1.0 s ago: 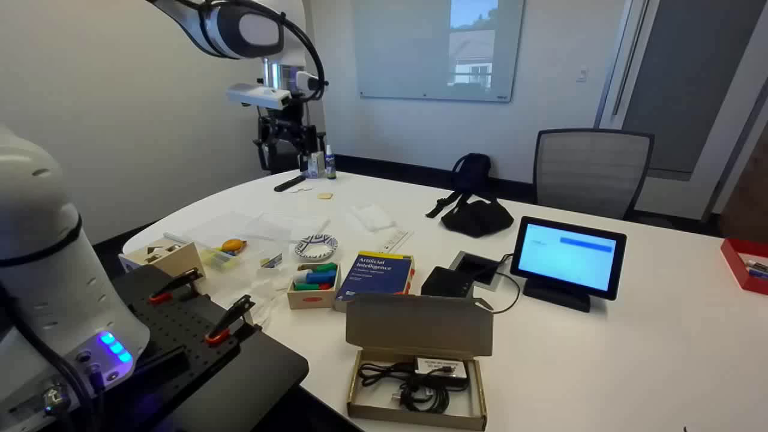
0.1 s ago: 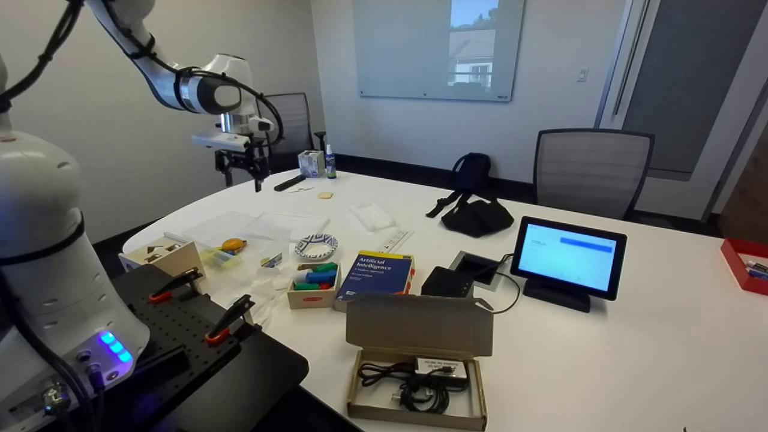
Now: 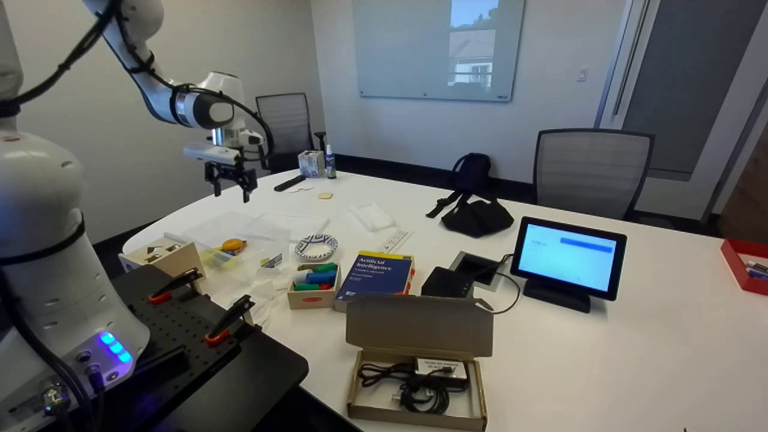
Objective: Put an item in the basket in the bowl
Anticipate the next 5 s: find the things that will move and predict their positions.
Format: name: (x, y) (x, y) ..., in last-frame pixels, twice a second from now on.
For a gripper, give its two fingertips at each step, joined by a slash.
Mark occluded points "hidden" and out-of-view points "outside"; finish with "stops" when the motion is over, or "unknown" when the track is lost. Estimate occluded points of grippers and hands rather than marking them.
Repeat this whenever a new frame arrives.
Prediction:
yellow and green block toy: (221, 258) (221, 258) (221, 258) (220, 258) (220, 254) (221, 243) (237, 221) (283, 214) (306, 231) (316, 246) (317, 247)
gripper: (247, 201)/(221, 196) (233, 240)/(209, 234) (238, 252)/(215, 246) (231, 260)/(213, 255) (229, 259)/(216, 255) (230, 252)/(217, 249) (245, 217)/(231, 213) (297, 204)/(285, 201) (316, 235)/(307, 231) (324, 244)/(312, 239) (311, 226)/(294, 221)

